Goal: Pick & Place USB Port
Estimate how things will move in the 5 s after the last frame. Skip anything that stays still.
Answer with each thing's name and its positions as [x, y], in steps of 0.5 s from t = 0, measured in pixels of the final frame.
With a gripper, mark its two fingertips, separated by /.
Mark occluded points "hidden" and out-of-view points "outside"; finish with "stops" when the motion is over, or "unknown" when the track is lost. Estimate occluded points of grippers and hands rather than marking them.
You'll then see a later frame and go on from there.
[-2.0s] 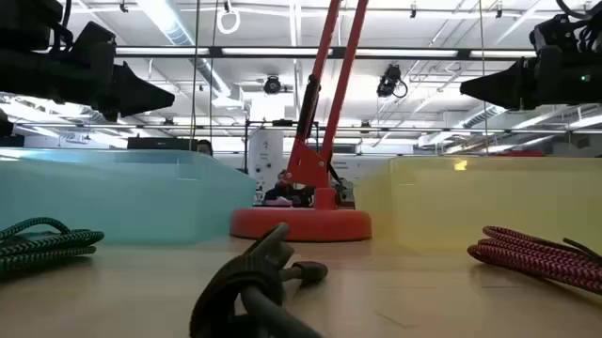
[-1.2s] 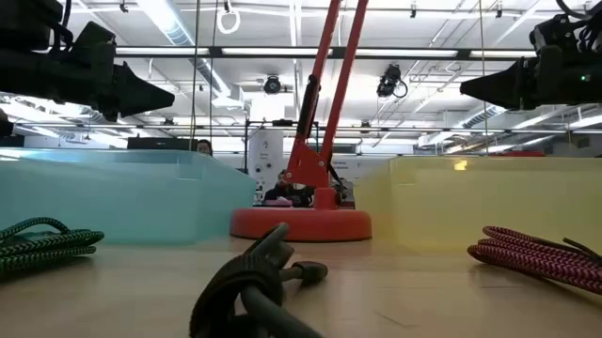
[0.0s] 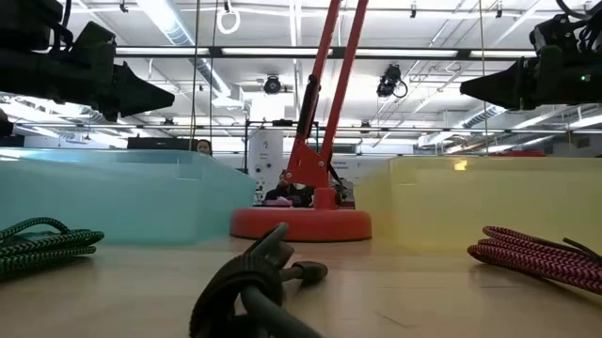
robot's left gripper: [172, 104]/[174, 100] [172, 104]/[174, 100] [173, 102]/[174, 96] [174, 93]/[173, 84] [150, 109]/[153, 105] [169, 155]/[176, 154] [166, 194]/[177, 189] [165, 204]/[184, 198] [164, 211]/[182, 208] [164, 219]/[182, 217] [169, 217]/[171, 217]
robot's right gripper: [461, 88]/[460, 90] [461, 88]/[460, 90] [461, 88]/[460, 90] [461, 88]/[460, 90] [463, 70]/[462, 75] [471, 39]/[467, 52] [467, 49]/[461, 60] [463, 55]/[459, 65] stops

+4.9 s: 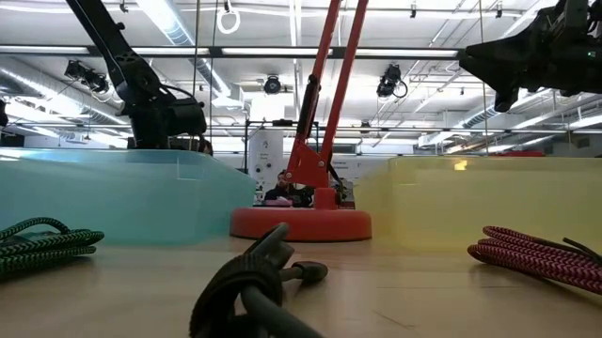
black coiled cable: hidden [160, 144] [147, 106] [125, 127] hidden hidden hidden hidden hidden hidden hidden
robot's left gripper: [169, 219]/[171, 219] [180, 166]/[181, 166] [162, 111]/[163, 109] [153, 134]/[154, 132] [155, 155]/[163, 146] [163, 129]/[165, 119] [186, 135]/[194, 130] [207, 180]/[218, 170] [226, 204]/[241, 196] [222, 220]/[238, 215] [228, 221]/[230, 221]
robot's right gripper: [464, 53]/[459, 64] [456, 87]/[455, 96] [455, 90]/[455, 99] [455, 88]/[455, 97] [455, 87]/[455, 96] [455, 87]/[455, 96] [450, 76]/[448, 87] [434, 74]/[432, 84] [430, 85]/[429, 94] stops

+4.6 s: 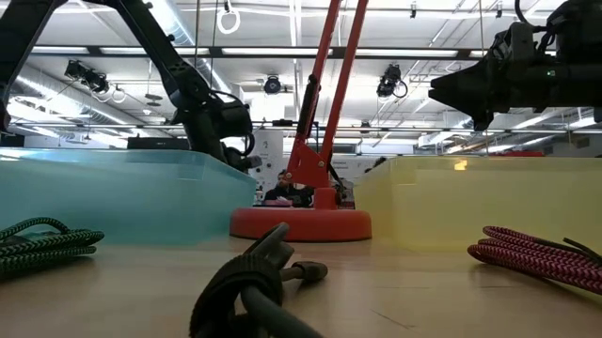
short black bundled cable: hidden hidden [261, 142] [294, 53] [300, 47] [304, 51] [307, 50] [309, 48] [338, 72] [427, 112] [446, 127]
robot's left gripper: [224, 221]/[240, 216] [231, 221]/[233, 220] [273, 135]/[274, 134] [299, 60]/[299, 58] [305, 47]/[305, 45] [309, 52]/[309, 50] [312, 46]/[312, 44] [309, 54]/[311, 45] [271, 68]/[274, 62] [240, 87]/[244, 83] [240, 87]/[244, 83]
robot's right gripper: [430, 85]/[429, 94] [430, 85]/[429, 94] [435, 53]/[430, 66] [372, 31]/[369, 43] [323, 48]/[324, 57] [316, 31]/[317, 41] [317, 39]/[318, 44] [318, 45]/[318, 45] [346, 71]/[346, 71] [425, 100]/[425, 100] [437, 122]/[438, 125]

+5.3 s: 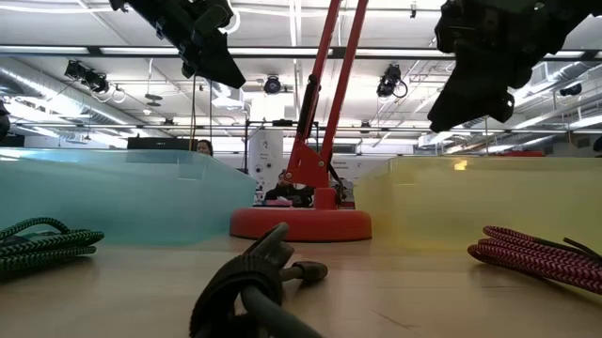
dark green coiled cable: hidden hidden hidden hidden hidden hidden hidden hidden [358, 28] [333, 24] [329, 26]
robot's left gripper: [240, 87]/[244, 83] [240, 88]/[244, 84] [240, 88]/[244, 84] [240, 88]/[244, 83] [239, 90]/[242, 85] [237, 92]/[240, 87] [237, 92]/[241, 87] [258, 64]/[261, 57] [285, 38]/[286, 28] [317, 24]/[316, 12] [320, 13]/[319, 1]
robot's right gripper: [429, 118]/[432, 128] [448, 135]/[458, 134] [463, 174]/[473, 170] [474, 207]/[482, 202] [473, 219]/[481, 214] [478, 217]/[479, 217] [460, 189]/[460, 189] [399, 99]/[399, 99] [356, 12]/[356, 12] [331, 17]/[331, 17] [330, 16]/[330, 16]

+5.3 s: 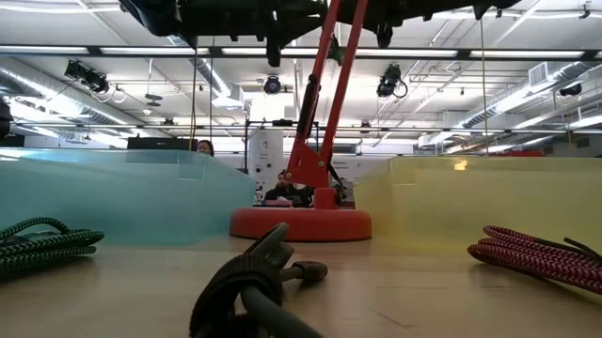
dark green coiled cable: [330, 27] [319, 39] [317, 62] [246, 91] [182, 101] hidden hidden hidden hidden hidden hidden
robot's left gripper: [325, 22]/[326, 11] [331, 13]/[331, 12] [325, 46]/[325, 46] [262, 85]/[262, 85] [207, 98]/[207, 98] [176, 124]/[176, 124] [172, 164]/[174, 163] [202, 143]/[211, 138] [215, 116]/[224, 110] [215, 116]/[224, 110] [220, 112]/[229, 105]
robot's right gripper: [330, 13]/[330, 13] [329, 18]/[329, 18] [331, 30]/[331, 32] [344, 60]/[345, 62] [357, 79]/[358, 80] [368, 98]/[370, 99] [370, 101]/[372, 102] [408, 139]/[410, 139] [413, 189]/[420, 187] [415, 221]/[422, 218] [413, 216]/[414, 216]

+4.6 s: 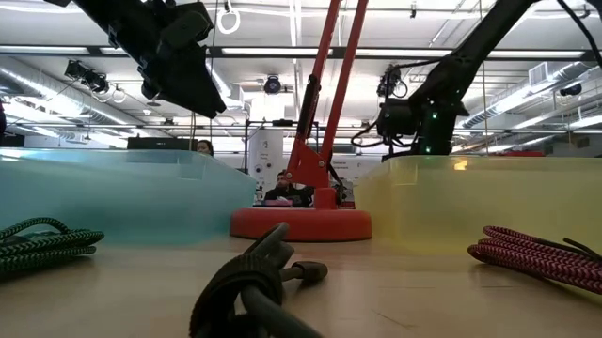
green braided cable: hidden hidden [356, 81] [331, 14] [321, 7] [318, 5] [319, 5] [309, 29] [255, 68] [191, 110] [167, 149]
robot's left gripper: [215, 116]/[224, 110] [222, 110]/[231, 103] [267, 48]/[276, 36] [289, 7]/outside [302, 15]/outside [317, 9]/outside outside [314, 34]/[315, 33] [248, 78]/[249, 77] [173, 123]/[174, 122] [141, 161]/[141, 161]
robot's right gripper: [416, 223]/[422, 220] [401, 200]/[401, 200] [337, 51]/[337, 52] outside outside outside outside outside/[310, 7] [323, 47]/[324, 56] [325, 52]/[326, 60] [330, 70]/[332, 76]

